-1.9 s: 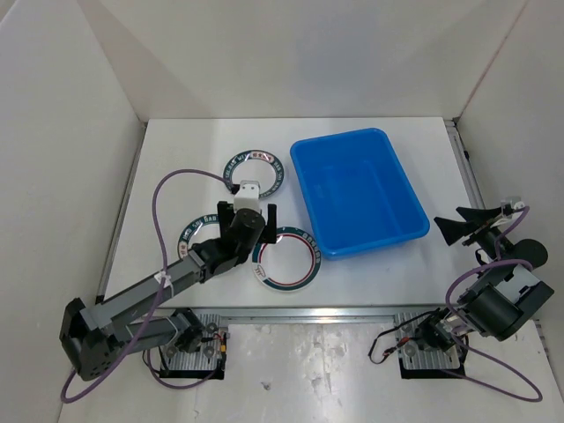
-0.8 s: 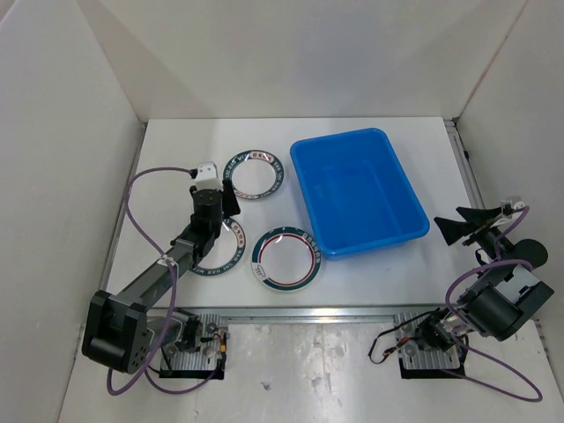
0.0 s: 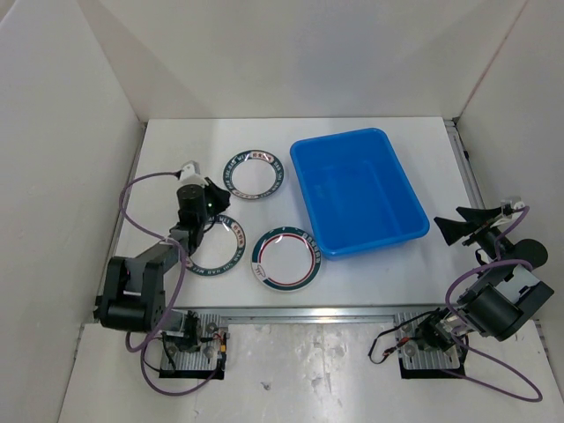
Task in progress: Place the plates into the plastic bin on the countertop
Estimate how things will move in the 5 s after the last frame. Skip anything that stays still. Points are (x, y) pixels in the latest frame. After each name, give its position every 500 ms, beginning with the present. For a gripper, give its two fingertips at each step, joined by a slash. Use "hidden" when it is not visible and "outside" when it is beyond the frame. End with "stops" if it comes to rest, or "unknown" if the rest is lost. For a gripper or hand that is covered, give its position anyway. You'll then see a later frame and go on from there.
small plate with lettered green rim: (254, 174) (254, 174) (254, 174) (246, 158) (348, 149) (352, 166) (354, 184) (352, 196) stops
left gripper: (209, 179)/(230, 193) (224, 182)/(232, 183) (229, 178)/(232, 181) (221, 164)/(224, 167) (316, 140)/(319, 144) (315, 145)/(329, 149) (312, 152)/(338, 153) (288, 166)/(329, 168) (257, 243)/(282, 249) (250, 274)/(267, 279) (253, 274)/(263, 277)

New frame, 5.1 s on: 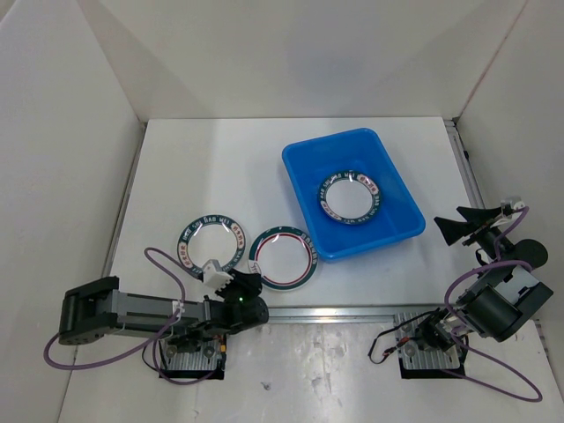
plate with green and red rim: (283, 259) (283, 259) (275, 247) (282, 208) (326, 183) (350, 185) (355, 190) (358, 197) stops
left gripper: (254, 273)/(262, 275) (255, 267)/(262, 270) (246, 250)/(251, 253) (252, 210)/(256, 214) (299, 174)/(302, 177) (328, 166)/(333, 169) (328, 162)/(329, 170) (318, 152)/(301, 178) (274, 184)/(263, 209) (242, 208)/(238, 229) (235, 226)/(235, 232)

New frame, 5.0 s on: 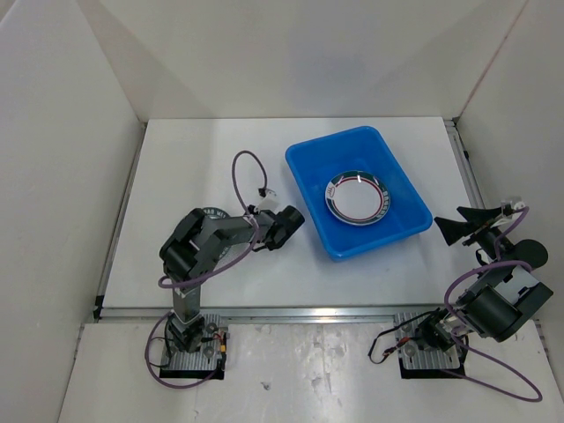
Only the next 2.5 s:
larger plate with lettered green rim: (206, 235) (241, 161) (354, 187) (353, 193) (355, 196) (357, 197)
left gripper: (234, 227)/(234, 233) (267, 160)/(268, 166) (359, 204)/(363, 208) (364, 211)/(368, 214) (360, 201)/(381, 221) (360, 175)/(408, 212)

